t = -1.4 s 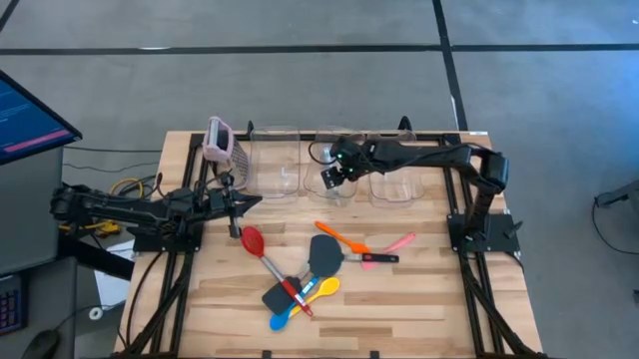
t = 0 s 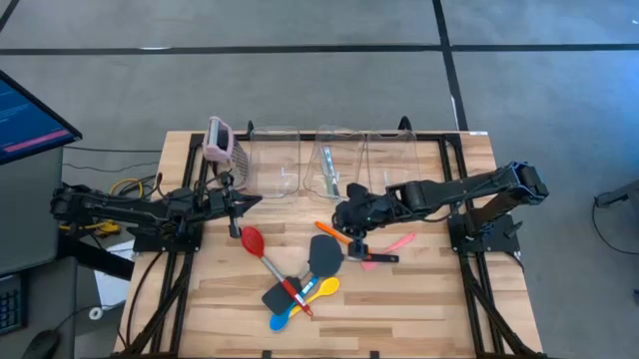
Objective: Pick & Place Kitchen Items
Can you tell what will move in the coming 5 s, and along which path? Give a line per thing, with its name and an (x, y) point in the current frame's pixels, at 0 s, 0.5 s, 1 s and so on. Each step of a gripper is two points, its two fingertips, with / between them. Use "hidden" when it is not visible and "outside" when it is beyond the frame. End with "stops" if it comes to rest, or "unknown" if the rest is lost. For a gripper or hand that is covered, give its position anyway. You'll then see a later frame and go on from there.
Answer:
robot's right gripper: (335, 228)/(335, 227) (338, 228)/(338, 228) (338, 226)/(338, 225) (336, 225)/(336, 225) (340, 226)/(340, 226) (347, 229)/(347, 229) (349, 228)/(349, 228) (344, 231)/(344, 231) (349, 220)/(349, 220) (358, 218)/(358, 218) (356, 220)/(356, 220)

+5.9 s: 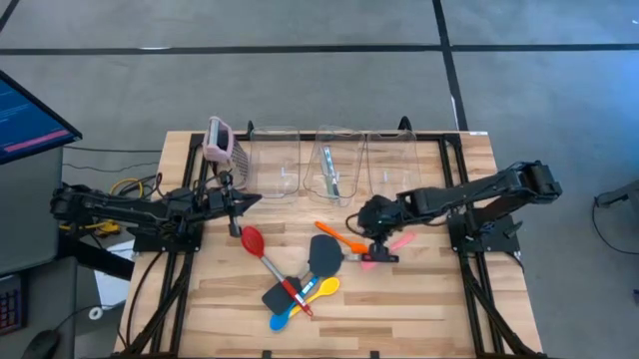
gray rounded turner with black handle: (348, 256) (348, 256) (348, 256) (348, 256) (348, 256) (348, 256) (348, 253) (346, 251) (347, 225) (359, 194) (377, 160)
robot's right gripper: (363, 237)/(363, 237) (366, 257)/(366, 257) (366, 256)/(366, 250) (366, 260)/(366, 247) (368, 260)/(369, 249) (369, 262)/(370, 251) (370, 259)/(371, 253) (368, 258)/(369, 252) (363, 247)/(364, 240) (367, 194)/(370, 187) (384, 167)/(389, 163)

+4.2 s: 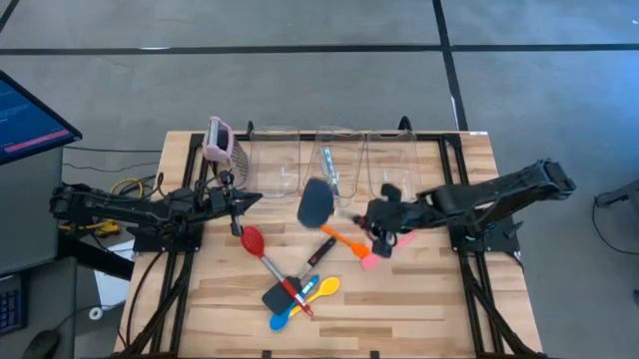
gray rounded turner with black handle: (347, 214) (366, 180) (384, 147) (396, 149) (400, 152) (394, 156) (389, 159) stops
robot's right gripper: (362, 226)/(363, 219) (373, 179)/(378, 173) (392, 167)/(397, 163) (402, 169)/(407, 166) (401, 171)/(406, 168) (397, 181)/(402, 179) (392, 181)/(405, 173) (383, 175)/(397, 165) (375, 190)/(379, 185) (366, 212)/(367, 210) (359, 230)/(359, 229)

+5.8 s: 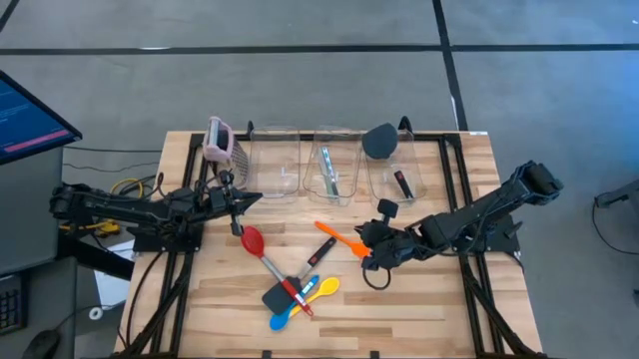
robot's right gripper: (355, 228)/(356, 227) (358, 237)/(358, 237) (375, 245)/(375, 245) (380, 248)/(380, 248) (377, 254)/(377, 254) (375, 253)/(375, 250) (381, 255)/(380, 248) (389, 256)/(387, 248) (388, 252)/(387, 252) stops

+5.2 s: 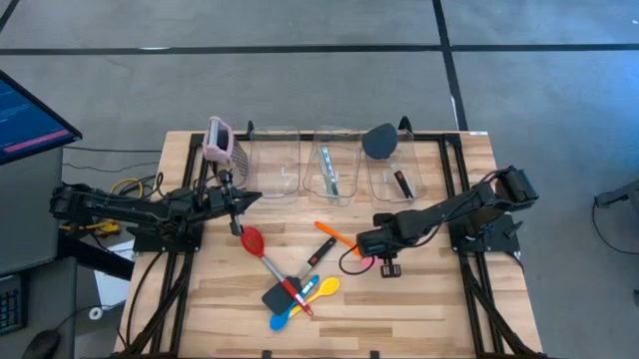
robot's left gripper: (262, 194)/(262, 194) (261, 208)/(261, 209) (264, 213)/(264, 213) (285, 226)/(285, 226) (293, 229)/(293, 229) (292, 226)/(292, 226) (294, 223)/(294, 223) (287, 247)/(286, 247) (285, 248)/(285, 248) (296, 252)/(296, 252) (288, 267)/(288, 268)
robot's right gripper: (379, 251)/(379, 251) (378, 252)/(378, 252) (368, 266)/(368, 266) (370, 262)/(370, 262) (366, 262)/(366, 262) (336, 257)/(336, 257) (324, 252)/(324, 252) (326, 235)/(326, 235) (338, 213)/(338, 213) (363, 203)/(363, 203) (364, 204)/(364, 204)

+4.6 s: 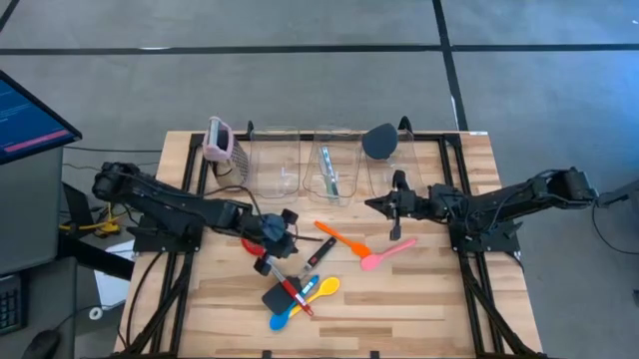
red serving spoon: (275, 268) (275, 268) (275, 268) (275, 269) (275, 270) (274, 260) (272, 245) (265, 216) (270, 183) (278, 157) (283, 141)
robot's left gripper: (297, 252)/(297, 252) (288, 267)/(288, 267) (280, 266)/(276, 272) (280, 270)/(274, 281) (283, 273)/(278, 282) (278, 272)/(277, 274) (278, 247)/(277, 249) (287, 217)/(287, 219) (290, 176)/(291, 179) (285, 137)/(286, 138) (286, 130)/(287, 131)

